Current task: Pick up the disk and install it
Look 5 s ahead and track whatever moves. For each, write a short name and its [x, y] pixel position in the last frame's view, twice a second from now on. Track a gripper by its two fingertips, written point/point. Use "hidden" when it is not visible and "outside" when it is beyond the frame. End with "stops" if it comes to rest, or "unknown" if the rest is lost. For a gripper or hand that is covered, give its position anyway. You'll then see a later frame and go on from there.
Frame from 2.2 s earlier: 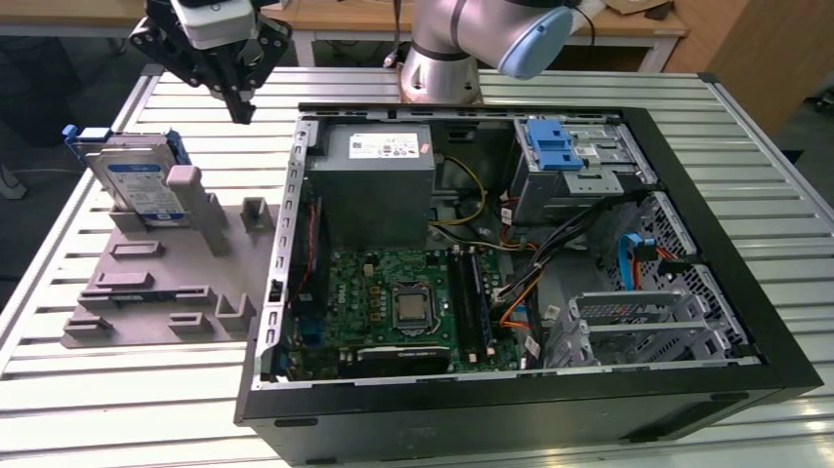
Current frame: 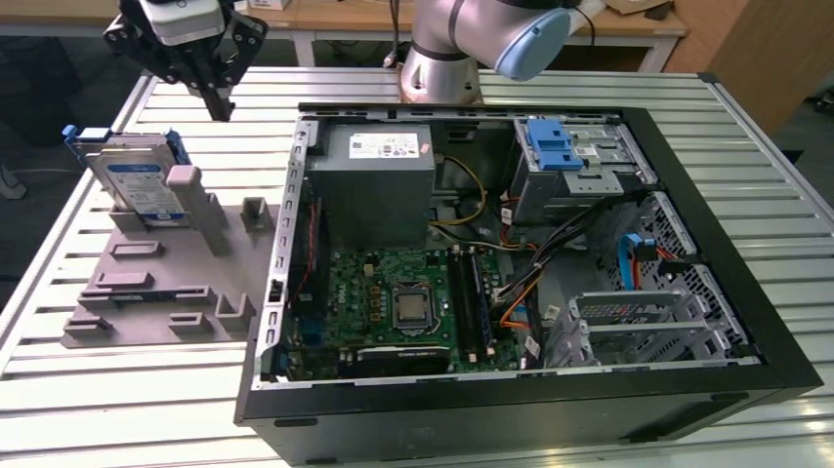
black robot gripper: [216, 120]/[225, 121] [215, 120]/[224, 121] [213, 120]/[222, 121] [211, 120]/[221, 121] [210, 120]/[219, 121] [208, 120]/[217, 121] [207, 120]/[216, 121] [202, 119]/[211, 120] stops

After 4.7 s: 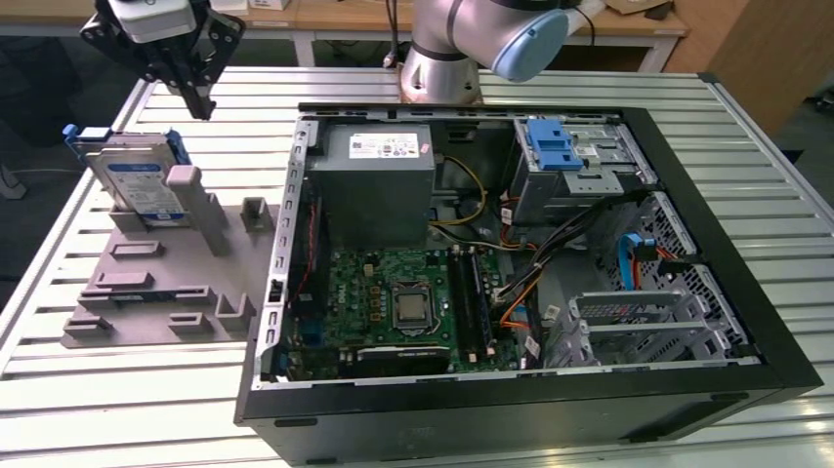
black robot gripper: [197, 118]/[206, 120] [195, 118]/[204, 120] [194, 118]/[203, 120] [192, 118]/[201, 120] [191, 118]/[200, 120] [190, 118]/[199, 120] [188, 118]/[198, 120] [187, 118]/[196, 120] [183, 118]/[192, 119] [176, 116]/[185, 117] [168, 114]/[177, 115]

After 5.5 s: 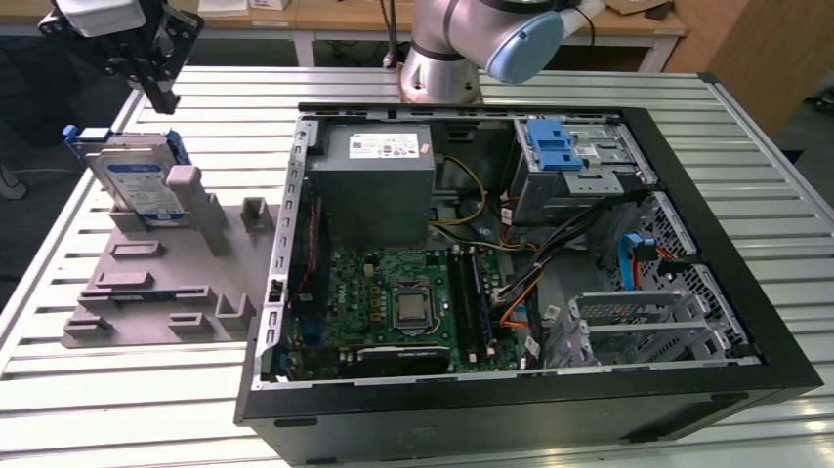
black robot gripper: [160, 112]/[169, 113] [143, 113]/[152, 114] [125, 113]/[133, 114] [104, 113]/[112, 114] [91, 113]/[99, 114] [82, 113]/[90, 115] [78, 114]/[86, 115] stops

